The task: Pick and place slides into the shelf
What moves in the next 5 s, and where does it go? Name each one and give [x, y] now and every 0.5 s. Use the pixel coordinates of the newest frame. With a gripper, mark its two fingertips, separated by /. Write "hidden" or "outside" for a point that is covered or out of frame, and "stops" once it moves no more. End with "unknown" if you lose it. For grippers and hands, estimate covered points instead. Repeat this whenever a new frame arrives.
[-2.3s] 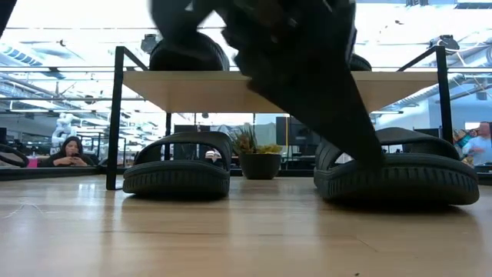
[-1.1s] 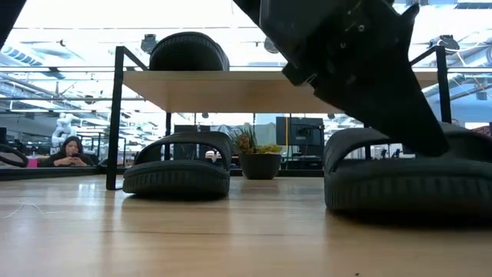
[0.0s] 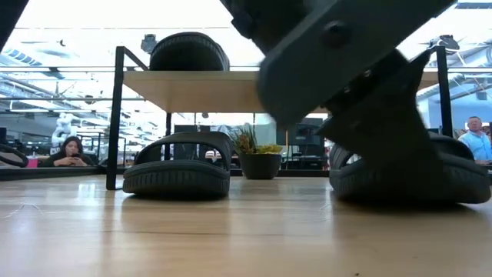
black slide sandal: [410, 169] [404, 168] [399, 168] stops
black slide sandal: hidden hidden [334, 65] [331, 68] [329, 71] stops
robot's left gripper: [450, 188]/[450, 188] [453, 162]/[453, 162] [444, 142]/[444, 142] [416, 145]/[416, 145] [425, 64]/[425, 64] outside [158, 8]/[158, 8] [133, 53]/[128, 49] [130, 65]/[113, 56] [120, 72]/[116, 70] [116, 83]/[116, 83]
robot's right gripper: outside outside outside outside outside outside outside [454, 42]/[435, 59] [444, 65]/[429, 80] [431, 75]/[430, 76] [425, 95]/[425, 95]

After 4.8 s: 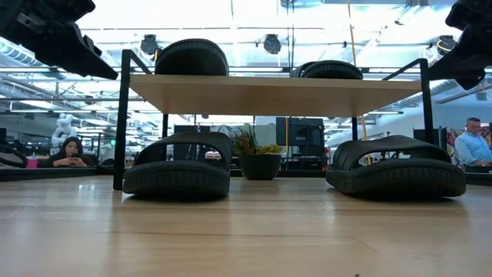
black slide sandal: [192, 60] [192, 60] [191, 58] [189, 56] [185, 50] [186, 47] [187, 53] stops
black slide sandal: [327, 72] [327, 72] [329, 70] [331, 68] [332, 63] [333, 63] [331, 67] [330, 68] [332, 66] stops
robot's left gripper: [117, 76]/[117, 76] [119, 84]/[119, 84] [134, 93]/[134, 93] [133, 94]/[133, 94] [133, 98]/[133, 98] [137, 94]/[137, 94] [126, 107]/[126, 107] [117, 115]/[117, 115] [117, 114]/[117, 114] [117, 114]/[117, 114] [112, 126]/[112, 126]
robot's right gripper: [429, 86]/[429, 87] [418, 94]/[418, 94] [409, 95]/[409, 95] [411, 91]/[411, 91] [416, 87]/[416, 87] [416, 89]/[416, 89] [417, 98]/[417, 98] [413, 94]/[413, 94] [425, 90]/[425, 90] [431, 74]/[431, 74] [432, 94]/[432, 94]

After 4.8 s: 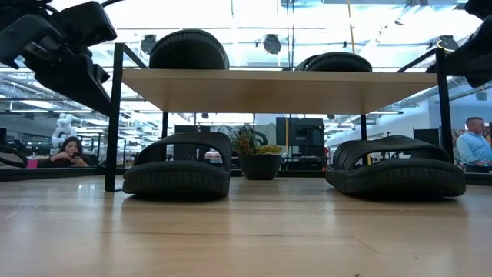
robot's left gripper: [117, 117]/[117, 117] [108, 127]/[108, 127] [120, 70]/[120, 70] [140, 14]/[140, 14] [151, 20]/[151, 20] [152, 26]/[152, 26] [160, 54]/[160, 54] [159, 52]/[159, 52] [155, 56]/[155, 56] [146, 58]/[146, 58] [131, 55]/[131, 55]
robot's right gripper: [434, 82]/[434, 82] [426, 96]/[426, 96] [416, 44]/[416, 44] outside outside outside outside outside [363, 11]/[363, 11] [400, 6]/[400, 6] [401, 11]/[401, 11]

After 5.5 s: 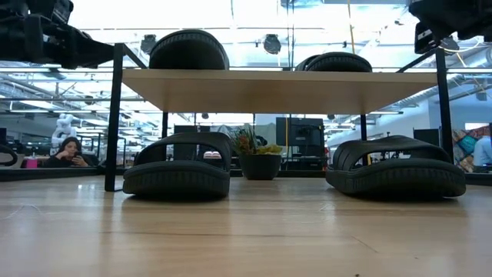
robot's left gripper: [125, 53]/[125, 53] [127, 70]/[127, 70] [123, 80]/[123, 80] [125, 79]/[125, 79] [129, 85]/[128, 85] stops
robot's right gripper: [418, 13]/[418, 13] [423, 30]/[423, 30] [435, 44]/[435, 44] [432, 47]/[432, 47] [429, 33]/[429, 33] stops

